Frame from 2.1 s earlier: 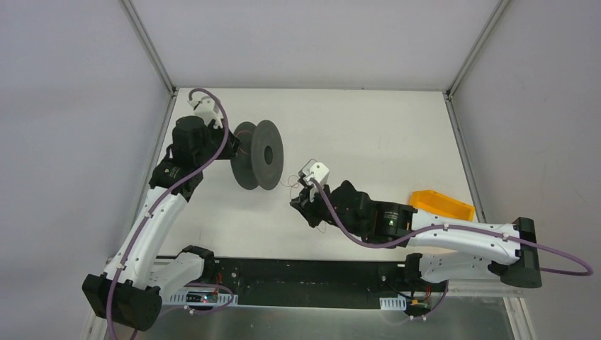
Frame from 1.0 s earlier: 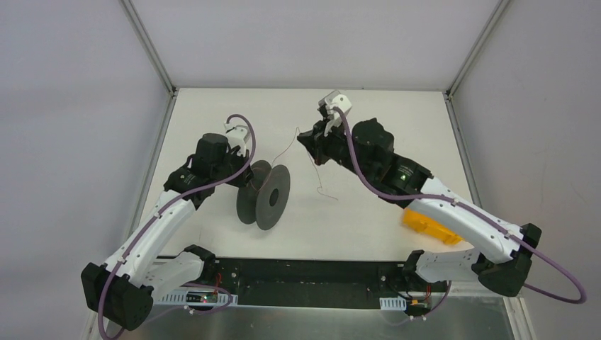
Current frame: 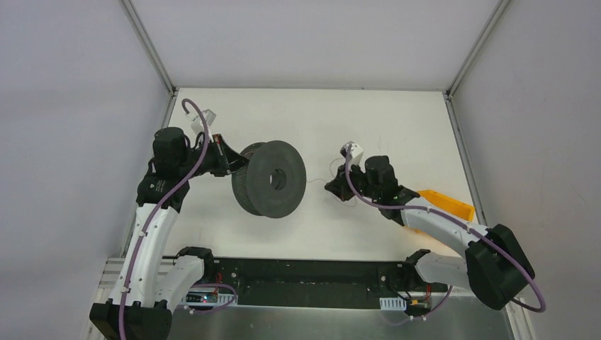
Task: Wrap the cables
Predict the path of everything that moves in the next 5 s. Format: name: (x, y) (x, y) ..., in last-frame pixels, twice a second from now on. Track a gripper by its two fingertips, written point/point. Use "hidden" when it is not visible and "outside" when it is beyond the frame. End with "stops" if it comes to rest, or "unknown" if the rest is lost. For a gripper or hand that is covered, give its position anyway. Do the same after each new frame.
dark grey spool: (269, 178) (274, 155) (273, 148) (268, 144) (250, 146) (254, 178) (255, 191) (262, 197) (272, 195) (279, 186) (283, 172)
thin red wire: (308, 179) (296, 178) (292, 171) (290, 173) (266, 174) (265, 183) (267, 180) (276, 184) (284, 186) (287, 182) (289, 175)
robot's left gripper: (249, 158)/(250, 158) (247, 142)/(247, 142) (244, 139)/(244, 138) (238, 136)/(238, 136) (225, 138)/(225, 138) (240, 161)/(240, 161) (242, 170)/(243, 170) (255, 180)/(255, 180) (262, 171)/(263, 172) (263, 162)/(263, 162) (263, 149)/(263, 149)
robot's right gripper: (325, 186)/(325, 186) (304, 201)/(304, 201) (297, 208)/(300, 203) (298, 216)/(298, 215) (275, 217)/(275, 217) (277, 194)/(277, 194) (278, 168)/(278, 168) (300, 166)/(300, 166) (307, 184)/(308, 183) (309, 189)/(312, 185) (310, 193)/(313, 191)

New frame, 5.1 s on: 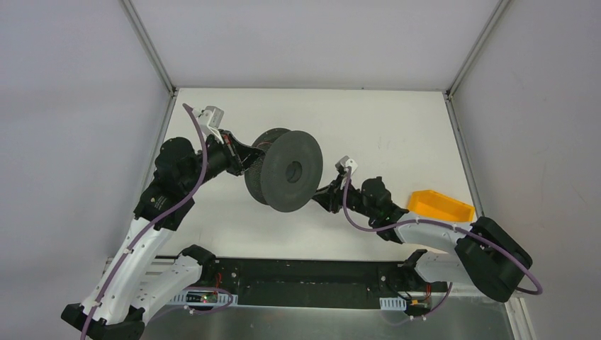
dark grey spool: (284, 170) (283, 159) (278, 152) (266, 164) (256, 178) (256, 190) (256, 194) (256, 196) (258, 198) (261, 200) (262, 200)
thin red wire: (289, 174) (289, 169) (281, 167) (268, 171) (258, 180) (257, 190) (257, 194) (258, 195) (261, 195) (265, 195) (267, 194)
robot's left gripper: (262, 148)/(263, 149) (259, 142)/(259, 142) (253, 136)/(253, 136) (245, 150)/(246, 150) (241, 158)/(242, 158) (248, 170)/(249, 170) (251, 170)/(251, 171) (251, 171)/(252, 171) (261, 175)/(262, 175) (268, 179)/(268, 179) (268, 179)/(269, 180)
robot's right gripper: (311, 195)/(313, 193) (309, 200)/(309, 200) (292, 205)/(292, 205) (283, 204)/(283, 204) (280, 197)/(280, 197) (266, 189)/(266, 189) (266, 184)/(266, 184) (267, 180)/(267, 180) (276, 181)/(276, 181) (286, 183)/(286, 183) (285, 179)/(285, 179)

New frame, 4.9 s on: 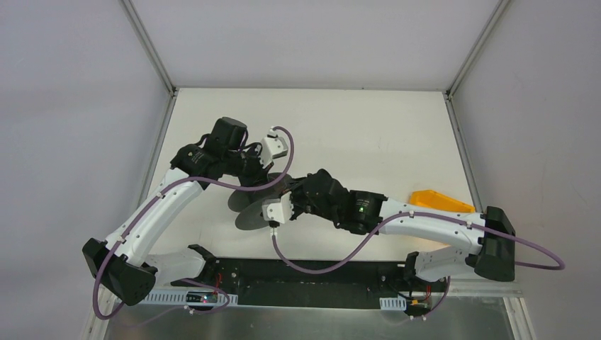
dark grey spool: (262, 200) (266, 199) (270, 199) (272, 202) (273, 205) stops
thin red wire: (267, 194) (271, 193) (277, 193) (278, 195) (281, 197) stops
robot's left gripper: (268, 179)/(268, 180) (270, 178)/(270, 178) (273, 179)/(273, 179) (275, 182)/(275, 183) (276, 185)/(276, 186) stops
robot's right gripper: (285, 180)/(285, 180) (292, 182)/(292, 182) (296, 190)/(296, 190) (298, 198)/(298, 196) (297, 201)/(297, 200) (292, 200)/(292, 200) (293, 202)/(293, 200) (299, 200)/(299, 195) (305, 200)/(305, 196) (300, 200)/(301, 199) (295, 204)/(295, 204)

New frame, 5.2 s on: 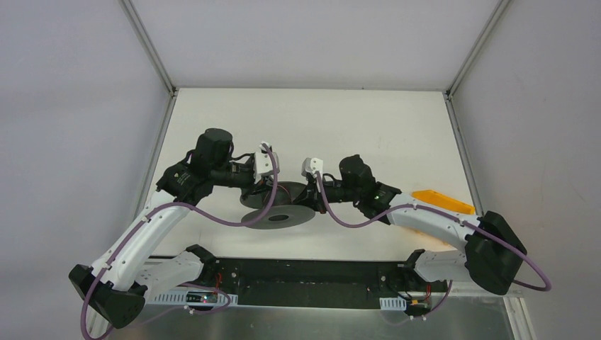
dark grey spool: (277, 205) (275, 205) (276, 205) (276, 206) (276, 206) (278, 207) (279, 210) (282, 211) (287, 212) (293, 207) (289, 197)
thin red wire: (282, 198) (281, 198) (281, 199) (282, 199) (282, 199) (282, 200) (283, 202) (285, 203) (290, 205) (295, 202) (291, 193)
robot's left gripper: (279, 185)/(279, 186) (278, 185)/(278, 186) (278, 186)/(278, 186) (278, 186)/(278, 186) (278, 186)/(279, 187) (280, 186)/(280, 187) (280, 186)/(280, 187) (278, 184)/(279, 187) (277, 183)/(278, 188) (274, 183)/(276, 188) (263, 175)/(266, 182)
robot's right gripper: (292, 204)/(292, 204) (291, 203)/(291, 203) (297, 200)/(298, 198) (310, 204)/(312, 196) (306, 214)/(307, 202) (299, 211)/(299, 210) (300, 210)/(300, 210) (303, 211)/(303, 211) (306, 212)/(306, 212) (308, 208)/(308, 208) (306, 199)/(306, 199)

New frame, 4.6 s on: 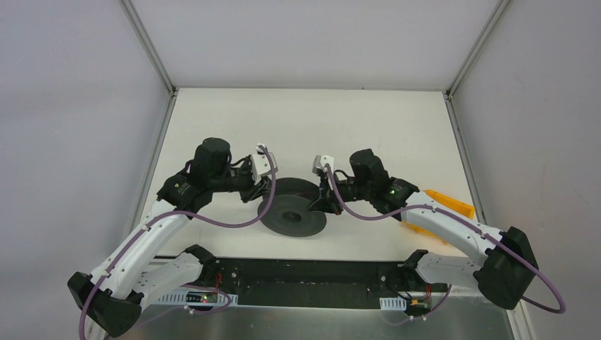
dark grey spool: (292, 207) (288, 194) (285, 183) (283, 177) (285, 178) stops
thin red wire: (294, 201) (290, 190) (286, 182) (284, 178) (285, 179) (289, 181) (289, 181) (289, 181) (289, 181) (289, 181) hidden
robot's left gripper: (272, 181)/(274, 187) (260, 174)/(265, 180) (246, 165)/(254, 169) (239, 165)/(249, 167) (245, 169)/(254, 170) (246, 169)/(255, 171) (242, 159)/(252, 161) (251, 155)/(258, 157) (267, 168)/(272, 170) (268, 175)/(272, 176) (266, 180)/(271, 181)
robot's right gripper: (308, 208)/(308, 208) (306, 193)/(306, 193) (305, 179)/(305, 179) (304, 173)/(304, 173) (305, 174)/(305, 174) (313, 172)/(317, 173) (326, 163)/(333, 165) (314, 203)/(321, 203) (304, 207)/(308, 207) (310, 198)/(314, 198) (318, 185)/(322, 184)

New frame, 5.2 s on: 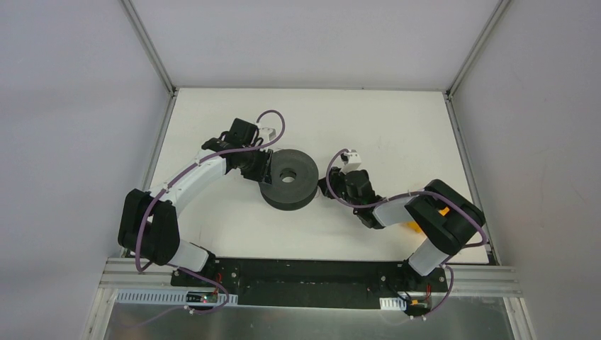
robot's right gripper: (318, 181)/(322, 181) (319, 189)/(325, 188) (317, 188)/(318, 188) (321, 184)/(321, 184) (324, 178)/(324, 178) (322, 172)/(322, 172) (317, 173)/(317, 173) (315, 172)/(315, 172) (312, 170)/(312, 170) stops

